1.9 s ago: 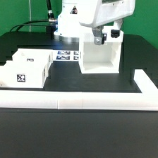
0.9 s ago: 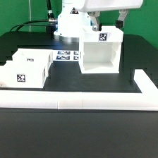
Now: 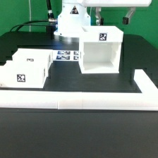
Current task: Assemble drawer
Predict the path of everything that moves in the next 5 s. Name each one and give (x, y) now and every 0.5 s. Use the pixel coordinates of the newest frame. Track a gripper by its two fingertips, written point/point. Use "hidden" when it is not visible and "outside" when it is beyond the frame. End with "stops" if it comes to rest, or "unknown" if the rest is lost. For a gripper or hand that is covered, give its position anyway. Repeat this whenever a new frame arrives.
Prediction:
white drawer housing box: (101, 49) (101, 49) (101, 49) (101, 49) (100, 50) (100, 50) (102, 56) (104, 60) (105, 62) (106, 64) (108, 64)
gripper: (102, 25)/(124, 24) (103, 25)/(124, 25) (109, 30)/(130, 30) (107, 34)/(126, 33) (116, 33)/(117, 33) (116, 33)/(117, 33) (118, 37)/(119, 37) (124, 46)/(126, 46) (128, 49)/(129, 49) (130, 49)/(132, 49) (129, 50)/(130, 50)

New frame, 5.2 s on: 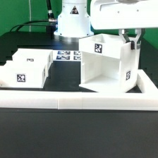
white drawer housing box: (110, 63) (114, 63) (119, 64) (124, 65) (127, 66) stops
gripper: (131, 48)/(133, 48) (130, 49)/(131, 49) (130, 49)/(131, 49) (131, 54)/(132, 54) (138, 59)/(138, 59) (135, 57)/(142, 61) (133, 56)/(145, 63) (115, 37)/(137, 40) (110, 37)/(138, 40) (89, 36)/(120, 34) (68, 37)/(97, 33)

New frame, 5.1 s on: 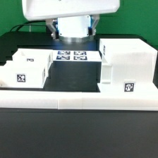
white drawer tray with knob: (24, 74) (24, 74) (24, 74) (24, 74) (24, 74) (25, 74) (25, 74) (29, 75) (36, 76) (37, 76) (42, 77)
gripper: (61, 37)/(90, 34) (44, 49)/(72, 47) (34, 55)/(61, 53) (31, 71)/(56, 70) (33, 75)/(57, 74) (43, 75)/(46, 74) (43, 74)/(46, 74) (47, 71)/(50, 71) (51, 68)/(52, 68) (50, 69)/(52, 68) (53, 70)/(54, 69)

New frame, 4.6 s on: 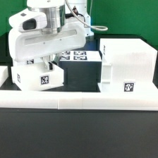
white drawer tray with knob: (38, 77) (43, 77) (48, 75) (52, 73) (57, 74) (59, 76) (63, 76) (65, 77) (66, 78) (73, 80) (81, 82)
gripper: (50, 69)/(52, 68) (52, 70)/(53, 69) (57, 63)/(58, 63) (57, 63)/(58, 63) (57, 64)/(57, 63) (55, 65)/(56, 65) (61, 64)/(61, 64) (61, 66)/(62, 65) (62, 68)/(62, 67) (68, 71)/(68, 70) (72, 72)/(72, 72)

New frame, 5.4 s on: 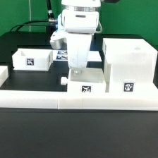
white drawer tray with knob: (86, 84) (87, 84) (87, 83) (89, 82) (91, 83) (93, 83) (96, 84) (95, 84) (95, 84) (95, 84) (97, 84)
gripper: (77, 74)/(77, 74) (76, 75)/(76, 75) (77, 72)/(77, 71) (80, 72)/(80, 72) (81, 72)/(81, 71) (83, 74)/(83, 73) (85, 75)/(85, 74) (87, 74)/(87, 72) (87, 63)/(87, 54) (66, 62)/(65, 53) (55, 75)/(53, 63)

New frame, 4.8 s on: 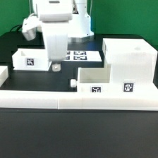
white drawer tray with knob: (95, 84) (99, 84) (102, 84) (111, 83) (118, 83) (120, 83) stops
gripper: (55, 70)/(53, 58) (62, 82)/(60, 69) (80, 84)/(77, 70) (81, 85)/(78, 70) (96, 83)/(91, 68) (96, 82)/(90, 67) (94, 83)/(89, 68) (62, 65)/(60, 53) (48, 54)/(51, 48) (45, 57)/(52, 50) (31, 50)/(48, 46)

